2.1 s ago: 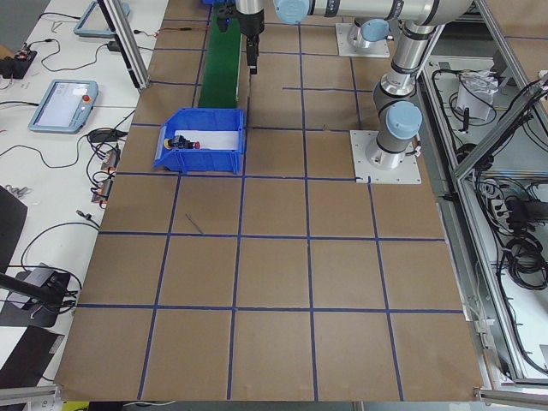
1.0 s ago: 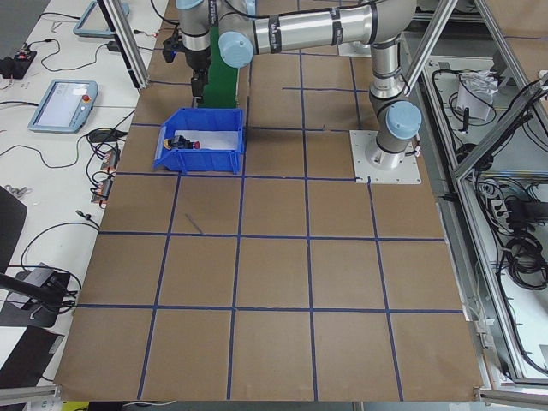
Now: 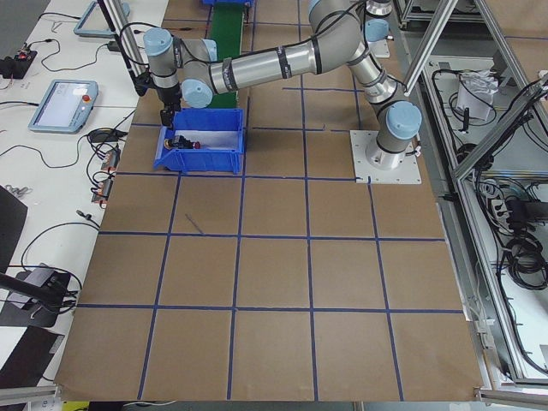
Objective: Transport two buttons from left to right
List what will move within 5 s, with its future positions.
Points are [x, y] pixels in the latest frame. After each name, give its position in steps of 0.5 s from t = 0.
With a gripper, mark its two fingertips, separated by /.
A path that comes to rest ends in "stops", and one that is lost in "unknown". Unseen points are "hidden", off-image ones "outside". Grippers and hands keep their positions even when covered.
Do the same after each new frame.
yellow push button: [174, 142] [174, 142] [173, 140] [170, 133] [167, 126] [177, 107] [189, 87] [199, 76] [204, 83] [209, 89] hidden
robot's left gripper: [173, 129]/[179, 112] [172, 142]/[179, 125] [175, 148]/[182, 130] [180, 148]/[184, 136] [174, 134]/[177, 126] [178, 103]/[181, 95] [195, 72]/[197, 65] [207, 83]/[208, 76] [211, 88]/[212, 82] [206, 91]/[208, 76] [186, 97]/[189, 81]
robot's right gripper: outside outside outside outside outside outside outside outside outside [262, 8]/outside [264, 3]/outside

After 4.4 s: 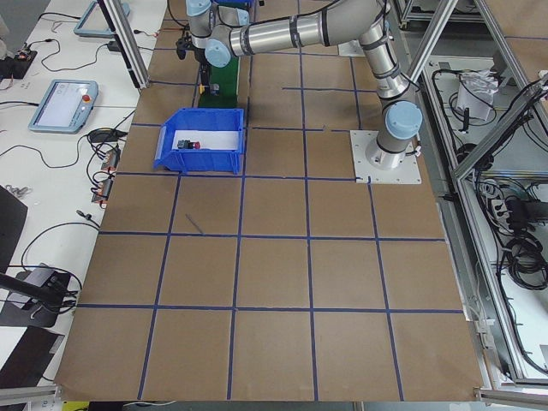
yellow push button: [209, 89] hidden hidden hidden hidden hidden [212, 74] hidden hidden hidden hidden
red push button: [189, 145] [189, 145] [189, 145] [189, 145] [189, 145] [189, 145] [189, 145] [190, 135] [192, 120] [196, 109] [203, 101]
robot's left gripper: [209, 90]/[210, 77] [189, 94]/[192, 78] [178, 113]/[183, 96] [175, 122]/[182, 105] [174, 137]/[182, 119] [178, 146]/[186, 128] [183, 153]/[190, 136] [183, 150]/[187, 140] [181, 134]/[184, 127] [194, 102]/[196, 94] [203, 90]/[203, 83]
robot's right gripper: [262, 7]/outside [263, 5]/outside outside outside outside outside outside outside outside stops

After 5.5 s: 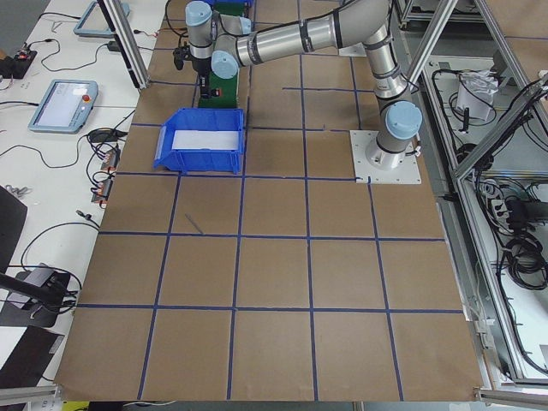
robot's left gripper: [206, 98]/[207, 91] [206, 103]/[206, 96] [200, 99]/[201, 83] [203, 83]/[204, 67] [215, 80]/[215, 64] [214, 87]/[215, 71] [211, 91]/[214, 74] [218, 86]/[221, 70] [233, 81]/[233, 65] [232, 85]/[233, 69] [229, 86]/[230, 70]
robot's right gripper: outside outside [230, 4]/outside [218, 22]/[220, 10] [212, 36]/[214, 24] [212, 46]/[214, 34] [218, 53]/[219, 41] [220, 55]/[221, 44] [220, 54]/[220, 48] [218, 44]/[219, 39] [225, 8]/[224, 3]

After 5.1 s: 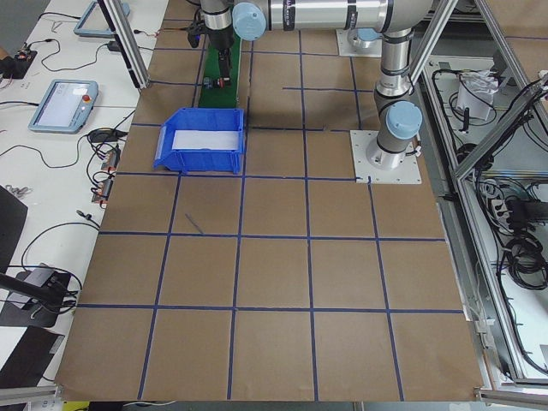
red push button: [213, 82] [213, 80] [213, 79] [213, 77] [214, 75] [214, 73] [215, 71] [215, 70] [215, 68] stops

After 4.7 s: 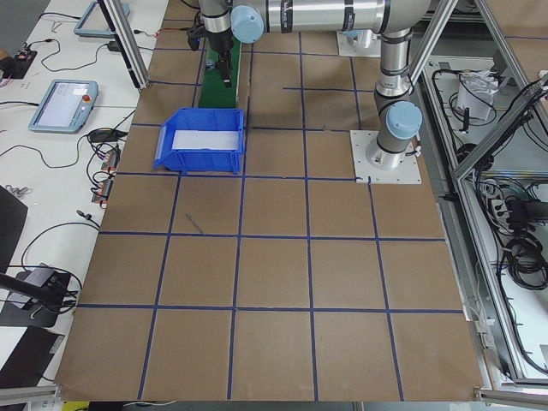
red push button: [215, 65] [215, 63] [216, 60] [216, 59] [217, 57] [217, 55] [217, 53] [217, 51] [218, 49] stops
robot's left gripper: [229, 88]/[230, 72] [232, 82]/[232, 66] [231, 80]/[232, 64] [226, 81]/[227, 65] [224, 77]/[225, 60] [229, 73]/[228, 56] stops
robot's right gripper: outside outside outside outside [217, 1]/outside [213, 18]/[213, 12] [207, 27]/[208, 22] [207, 36]/[208, 31] [206, 44]/[207, 38] [206, 49]/[207, 43] [208, 50]/[209, 44]

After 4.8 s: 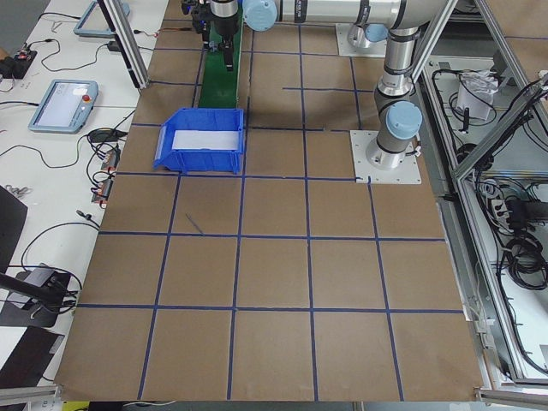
robot's right gripper: [208, 50]/[209, 44] [209, 49]/[209, 43] [211, 49]/[211, 44] [213, 44]/[213, 39] [212, 17]/[212, 13] outside outside outside outside outside outside

